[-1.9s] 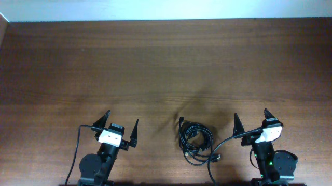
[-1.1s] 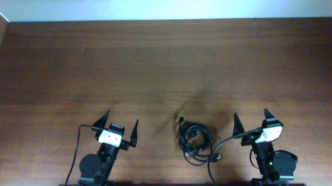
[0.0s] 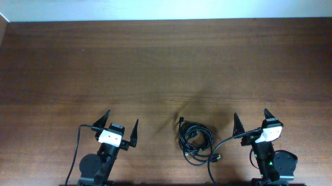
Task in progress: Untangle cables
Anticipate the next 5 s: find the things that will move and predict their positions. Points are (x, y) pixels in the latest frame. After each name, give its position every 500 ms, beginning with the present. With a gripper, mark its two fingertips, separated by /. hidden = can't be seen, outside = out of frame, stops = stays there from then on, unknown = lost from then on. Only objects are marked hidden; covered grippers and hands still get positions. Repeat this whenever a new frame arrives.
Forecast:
robot's left gripper: (110, 110)/(137, 119) (110, 110)/(137, 119) (110, 110)/(137, 119) (110, 110)/(137, 119) (110, 110)/(137, 119) (111, 112)/(137, 121) (108, 113)/(136, 123) (117, 108)/(142, 119) (142, 106)/(164, 120) (160, 118)/(178, 133) (165, 125)/(184, 140)

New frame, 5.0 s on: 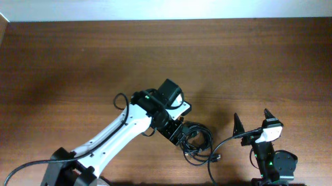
tangled black cable bundle: (197, 142) (197, 142) (197, 142) (200, 143) (202, 138) (200, 113) (189, 98) (193, 101) (206, 115) (209, 123) (213, 128)
robot's left gripper: (165, 125)/(184, 140) (172, 130)/(191, 144) (170, 132)/(191, 144) (187, 132)/(194, 136) (190, 132)/(194, 134) (186, 104)/(190, 106) (170, 91)/(175, 93) (179, 92)/(184, 95) (203, 103)/(205, 107) (210, 110)/(211, 115) (215, 114)/(215, 119)
robot's right gripper: (236, 113)/(264, 110) (236, 113)/(264, 110) (236, 113)/(264, 110) (236, 113)/(264, 110) (236, 113)/(264, 110) (236, 113)/(264, 110) (237, 113)/(264, 110) (246, 113)/(274, 112) (249, 125)/(278, 124) (233, 135)/(257, 127) (233, 137)/(257, 130)

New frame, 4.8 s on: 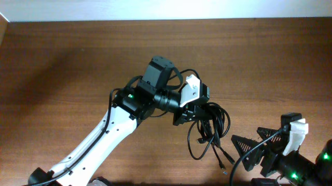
tangled black cable bundle: (211, 128) (217, 130) (223, 132) (229, 133) (235, 126) (240, 119) (240, 119) (240, 119) (240, 119) (243, 120) (246, 122)
robot's left gripper: (212, 111)/(212, 117) (225, 120)/(224, 126) (227, 117)/(226, 122) (228, 120)/(228, 125) (213, 117)/(213, 117) (203, 104)/(208, 117) (208, 101)/(224, 115) (212, 113)/(233, 120) (218, 118)/(239, 121) (225, 120)/(245, 123) (234, 123)/(235, 123)
robot's right gripper: (233, 137)/(257, 129) (234, 136)/(258, 129) (231, 129)/(255, 127) (244, 129)/(270, 132) (258, 127)/(287, 134) (263, 122)/(293, 129) (271, 114)/(306, 122) stops

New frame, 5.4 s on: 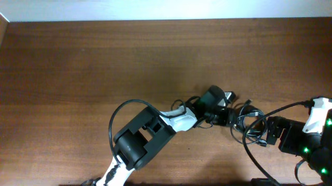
tangled black cable bundle: (249, 123) (238, 114) (221, 116) (207, 121) (211, 135) (214, 148) (214, 148) (211, 137) (210, 128) (215, 128) (220, 128)
robot's left gripper: (238, 121)/(239, 121) (230, 109)/(230, 109) (205, 95)/(205, 96) (191, 119)/(191, 120) (190, 136)/(190, 137) (196, 144)/(196, 145) (200, 152)/(199, 153) (199, 147)/(199, 149) (195, 116)/(195, 117) (203, 118)/(203, 119) (207, 114)/(207, 115)
robot's right gripper: (270, 120)/(305, 129) (268, 125)/(303, 131) (258, 127)/(292, 129) (249, 129)/(281, 124) (235, 137)/(260, 117) (233, 139)/(257, 117) (233, 132)/(258, 108) (249, 118)/(281, 105) (242, 130)/(271, 114) (231, 141)/(252, 115) (241, 128)/(241, 128)

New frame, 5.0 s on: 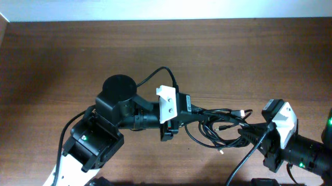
tangled black cable bundle: (220, 128) (221, 125) (223, 121) (224, 118) (223, 118) (224, 116) (223, 117) (220, 120) (218, 122) (216, 121) (218, 126)
robot's left gripper: (207, 114)/(207, 115) (202, 100)/(207, 138) (194, 91)/(206, 126) (181, 73)/(202, 102) (164, 81)/(189, 100) (176, 99)/(194, 124) (197, 103)/(205, 138) (199, 104)/(205, 141) (202, 114)/(205, 150) (209, 106)/(209, 146) (210, 124)/(210, 125)
robot's right gripper: (241, 128)/(241, 128) (243, 121)/(244, 121) (244, 121)/(244, 121) (239, 125)/(240, 125) (239, 122)/(240, 122) (240, 120)/(241, 120) (240, 119)/(240, 119) (236, 121)/(236, 121) (233, 123)/(233, 123) (231, 126)/(231, 125) (231, 126)/(232, 123)

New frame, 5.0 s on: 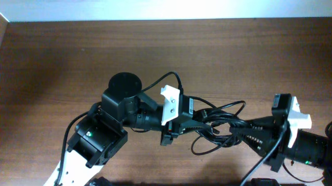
tangled black cable bundle: (218, 126) (214, 110) (219, 106) (223, 101) (228, 101) (235, 103) (237, 104) (236, 100) (237, 99) (240, 100) (240, 103)
robot's left gripper: (210, 124)/(210, 125) (203, 110)/(203, 111) (210, 106)/(210, 107) (215, 101)/(215, 102) (219, 104)/(219, 105) (229, 108)/(229, 109) (231, 114)/(231, 115) (233, 104)/(232, 144) (216, 98)/(220, 133) (209, 95)/(218, 128) (208, 93)/(217, 125)
robot's right gripper: (231, 126)/(232, 123) (228, 131)/(246, 104) (229, 121)/(239, 100) (228, 108)/(234, 96) (229, 101)/(233, 90) (230, 97)/(232, 91) (231, 95)/(231, 94) (231, 91)/(231, 90) (231, 88)/(232, 88) (231, 92)/(231, 92) (231, 97)/(231, 97)

